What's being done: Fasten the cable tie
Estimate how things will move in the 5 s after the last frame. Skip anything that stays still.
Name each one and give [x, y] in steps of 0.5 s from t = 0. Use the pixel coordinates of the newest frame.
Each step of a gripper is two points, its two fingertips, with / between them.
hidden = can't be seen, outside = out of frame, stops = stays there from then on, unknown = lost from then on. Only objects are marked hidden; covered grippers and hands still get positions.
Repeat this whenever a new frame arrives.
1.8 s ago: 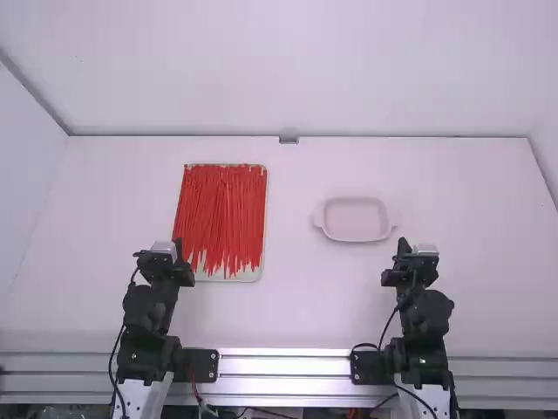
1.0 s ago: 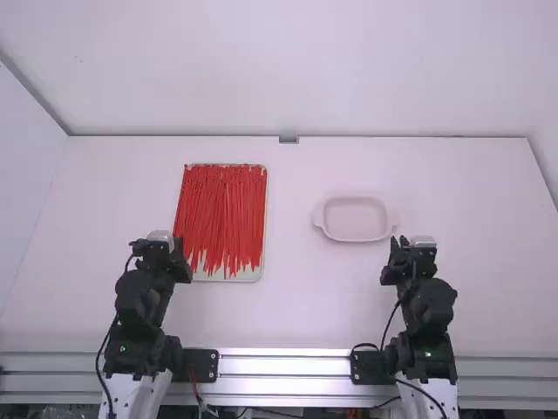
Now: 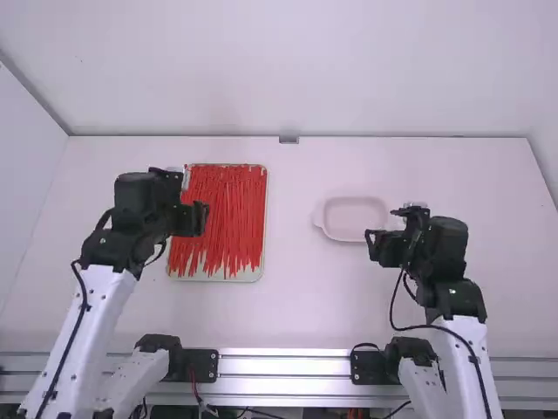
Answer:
robot's left gripper: [182, 206]/[211, 209] [193, 200]/[226, 203] [196, 194]/[229, 196] [190, 186]/[223, 185] [197, 183]/[228, 180] [199, 169]/[229, 167] [206, 175]/[235, 173] [215, 176]/[232, 175] [216, 174]/[230, 173] [218, 177]/[231, 176] [220, 177]/[230, 176]
robot's right gripper: [366, 232]/[393, 232] [367, 217]/[404, 217] [338, 204]/[374, 201] [320, 209]/[355, 204] [306, 205]/[341, 196] [307, 209]/[342, 200] [307, 210]/[343, 201] stops

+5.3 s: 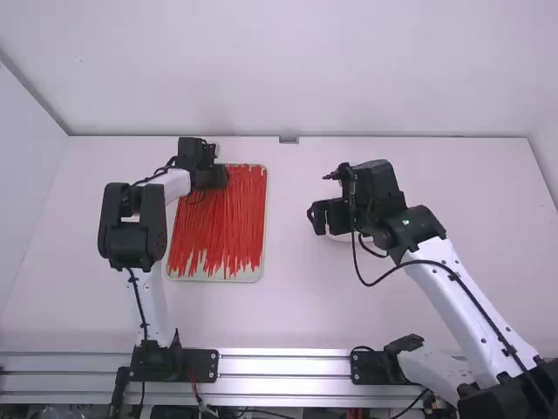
robot's left gripper: [220, 177]/[229, 177] [219, 177]/[228, 176] [219, 176]/[228, 175] [218, 176]/[227, 175] [217, 176]/[226, 175] [217, 179]/[227, 178] [221, 178]/[224, 178] [221, 171]/[223, 171] [218, 162]/[224, 162] [219, 169]/[225, 168] [218, 171]/[223, 171]

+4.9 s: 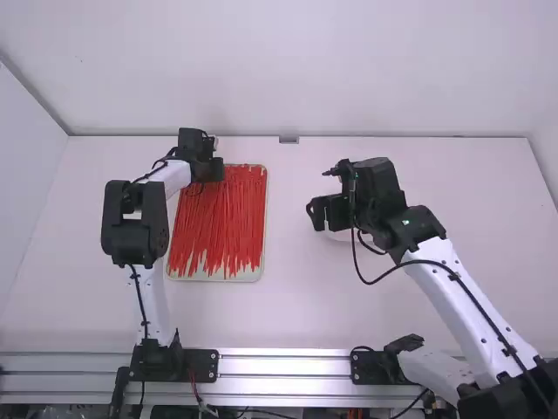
red cable tie: [207, 212] [207, 212] [207, 211] [207, 208] [207, 193] [210, 175] [229, 172] [252, 174] [268, 175] [273, 177] [280, 177]
robot's left gripper: [218, 171]/[223, 171] [219, 176]/[224, 176] [221, 178]/[222, 178] [220, 168]/[220, 168] [211, 130]/[211, 130] [219, 106]/[220, 106] [231, 91]/[232, 91] [262, 104]/[263, 104] [279, 117]/[279, 117] [289, 121]/[289, 121] [288, 118]/[288, 119]
robot's right gripper: [307, 207]/[343, 199] [307, 207]/[343, 199] [307, 207]/[343, 198] [307, 207]/[343, 198] [305, 202]/[341, 193] [287, 189]/[320, 175] [280, 173]/[306, 149] [270, 177]/[290, 140] [264, 182]/[280, 144] [267, 173]/[275, 154] [276, 163]/[276, 163]

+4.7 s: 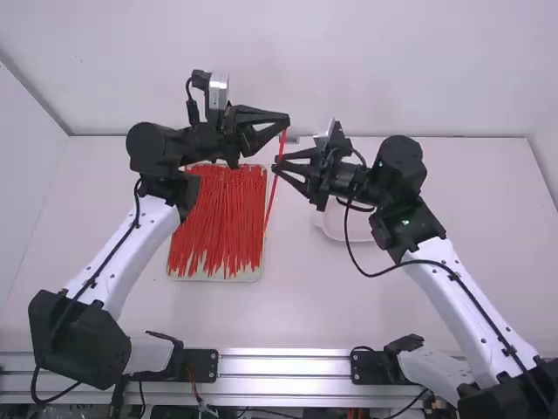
red cable tie: [276, 178] [284, 177] [292, 175] [296, 194] [293, 193] [290, 193] [287, 192] [288, 191] [289, 189] [286, 175] [286, 150]
robot's left gripper: [287, 119]/[288, 119] [288, 117]/[288, 118] [270, 104]/[274, 133] [262, 138]/[259, 165] [276, 154]/[271, 193] [281, 142]/[277, 182] [289, 154]/[287, 171] [292, 157]/[291, 168] [295, 162]/[295, 162] [287, 137]/[287, 137] [287, 111]/[287, 111]
robot's right gripper: [273, 166]/[276, 160] [276, 163]/[276, 163] [290, 163]/[290, 163] [292, 181]/[292, 181] [281, 183]/[281, 183] [284, 186]/[284, 186] [284, 184]/[284, 184] [286, 182]/[286, 182] [286, 181]/[286, 181] [284, 200]/[289, 182] [284, 201]/[289, 184]

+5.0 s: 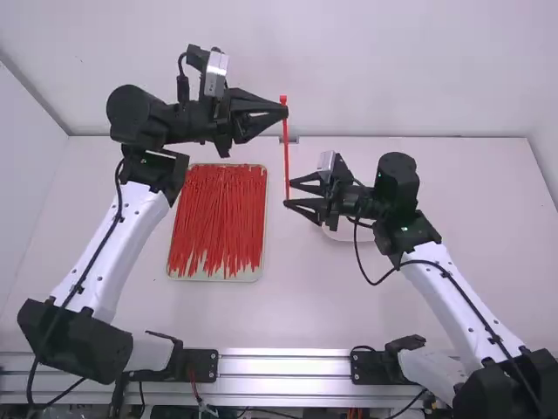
red cable tie: [286, 150] [289, 152] [292, 154] [319, 125] [345, 96] [361, 84] [363, 98] [347, 109] [332, 120] [316, 127] [309, 128]
robot's left gripper: [287, 111]/[287, 111] [293, 109]/[293, 109] [287, 86]/[289, 125] [261, 86]/[269, 120] [261, 89]/[270, 124] [261, 90]/[270, 124] [255, 84]/[272, 112] [262, 84]/[281, 109] [277, 75]/[293, 101] [291, 77]/[304, 99] [295, 82]/[297, 85]
robot's right gripper: [284, 201]/[289, 184] [287, 192]/[287, 192] [287, 192]/[287, 192] [307, 166]/[307, 166] [334, 138]/[334, 138] [355, 118]/[355, 118] [359, 140]/[359, 140] [345, 156]/[345, 156] [344, 160]/[344, 160] [330, 166]/[330, 166] [328, 167]/[328, 167]

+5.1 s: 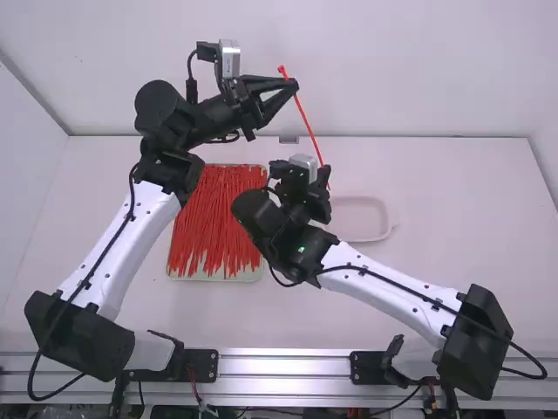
red cable tie: [309, 127] [306, 127] [272, 118] [260, 123] [269, 137] [280, 149] [287, 155] [292, 154] [298, 153] [296, 150] [290, 145]
robot's left gripper: [296, 82]/[297, 85] [294, 81]/[294, 81] [252, 70]/[252, 70] [251, 84]/[251, 84] [258, 100]/[258, 100] [277, 117]/[277, 117] [287, 122]/[287, 122] [291, 114]/[291, 114] [299, 115]/[299, 115] [300, 105]/[300, 117] [299, 96]/[299, 104]
robot's right gripper: [328, 167]/[328, 167] [321, 167]/[324, 167] [265, 188]/[305, 188] [274, 181]/[325, 169] [298, 167]/[341, 140] [313, 161]/[334, 122] [307, 167]/[311, 126] [299, 166]/[300, 138] [295, 160]/[295, 149] [294, 154]/[294, 154] [289, 144]/[289, 144]

